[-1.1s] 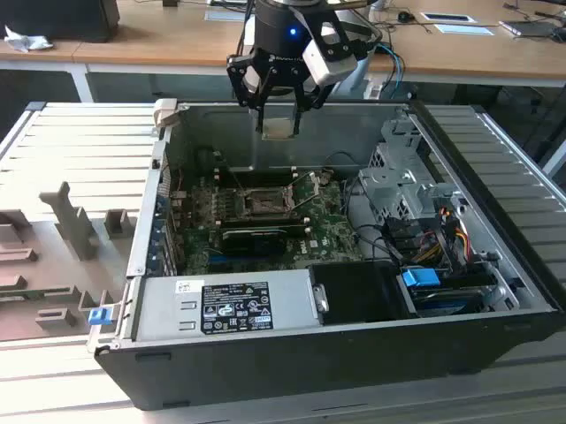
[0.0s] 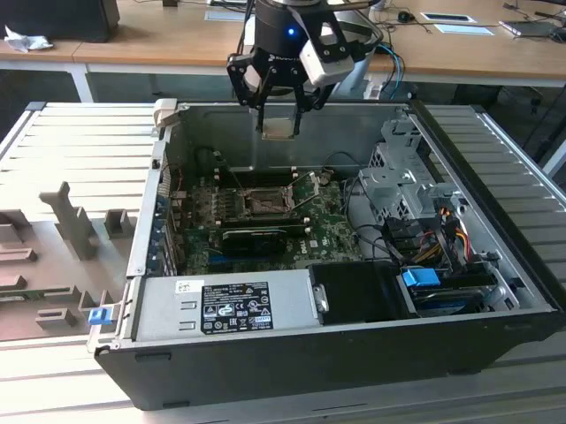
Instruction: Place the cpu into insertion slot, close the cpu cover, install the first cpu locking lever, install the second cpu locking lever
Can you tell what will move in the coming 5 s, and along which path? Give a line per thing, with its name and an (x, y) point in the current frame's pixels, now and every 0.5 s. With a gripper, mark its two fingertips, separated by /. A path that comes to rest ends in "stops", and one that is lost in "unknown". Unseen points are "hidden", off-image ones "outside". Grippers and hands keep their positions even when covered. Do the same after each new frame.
gripper: (293, 140)/(263, 139) (294, 140)/(264, 138) (295, 141)/(265, 137) (296, 142)/(266, 137) (296, 143)/(267, 137) (296, 144)/(267, 137) (296, 145)/(268, 137) (297, 146)/(269, 137) (297, 148)/(271, 137) stops

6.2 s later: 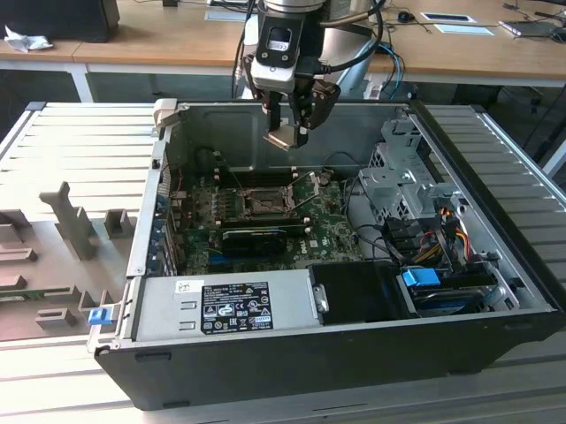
square silver CPU: (285, 137) (285, 137) (286, 138) (286, 139) (286, 139) (286, 140) (286, 141) (285, 143) (284, 146) (283, 148) (282, 151)
gripper: (299, 154)/(276, 140) (299, 154)/(277, 140) (299, 154)/(277, 140) (299, 155)/(278, 140) (298, 156)/(279, 141) (298, 157)/(280, 141) (298, 158)/(281, 141) (297, 160)/(282, 143) (297, 164)/(282, 147) (295, 166)/(281, 149) (294, 169)/(282, 151)

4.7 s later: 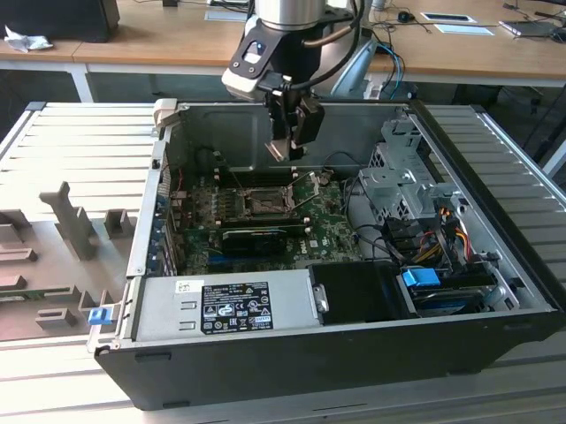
square silver CPU: (283, 149) (282, 153) (282, 157) (280, 160) (278, 164) (277, 169) (277, 174) (275, 179) (272, 184) (272, 186) (269, 190)
gripper: (295, 167)/(281, 149) (293, 171)/(283, 152) (292, 175)/(284, 156) (290, 178)/(283, 159) (286, 182)/(280, 163) (284, 186)/(281, 167) (282, 191)/(280, 172) (282, 197)/(278, 178) (279, 201)/(274, 182) (277, 203)/(273, 184) (275, 207)/(272, 188)

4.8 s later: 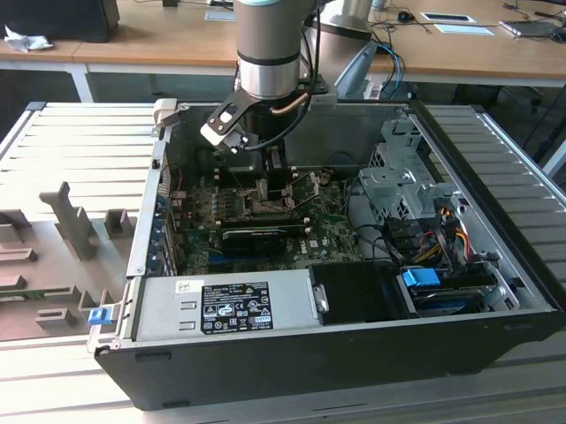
square silver CPU: (270, 189) (269, 192) (268, 194) (267, 196) stops
gripper: (276, 205)/(272, 186) (274, 210)/(271, 191) (273, 209)/(270, 191) (269, 213)/(266, 194) (268, 216)/(267, 198) (268, 216)/(266, 198) (268, 217)/(266, 199) (268, 217)/(266, 200) (268, 218)/(266, 198) (268, 216)/(266, 195) (269, 213)/(266, 192)

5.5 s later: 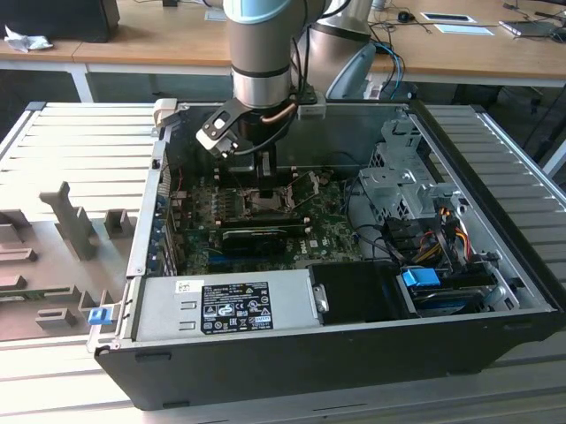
gripper: (268, 206)/(267, 193) (267, 198)/(267, 198) (267, 196)/(267, 196) (267, 196)/(267, 195) (272, 196)/(272, 196) (273, 195)/(273, 195) (273, 194)/(273, 194) (273, 191)/(273, 191) (279, 191)/(279, 191) (282, 186)/(282, 186) (291, 183)/(291, 183)

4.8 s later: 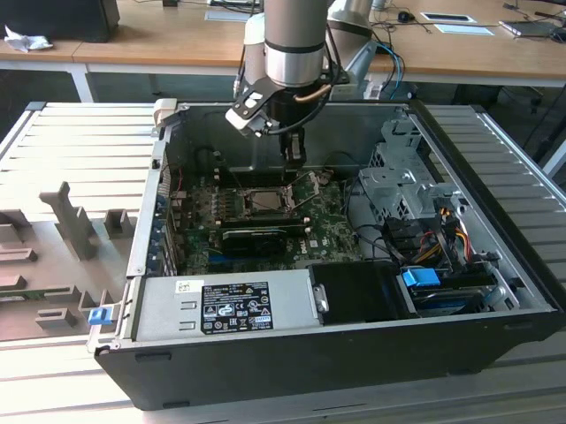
gripper: (290, 185)/(290, 185) (293, 181)/(293, 181) (298, 181)/(297, 180) (301, 181)/(301, 180) (308, 181)/(308, 181) (319, 181)/(319, 181) (326, 182)/(326, 181) (329, 184)/(329, 183) (330, 187)/(330, 187) (324, 188)/(324, 188) (320, 188)/(320, 188)

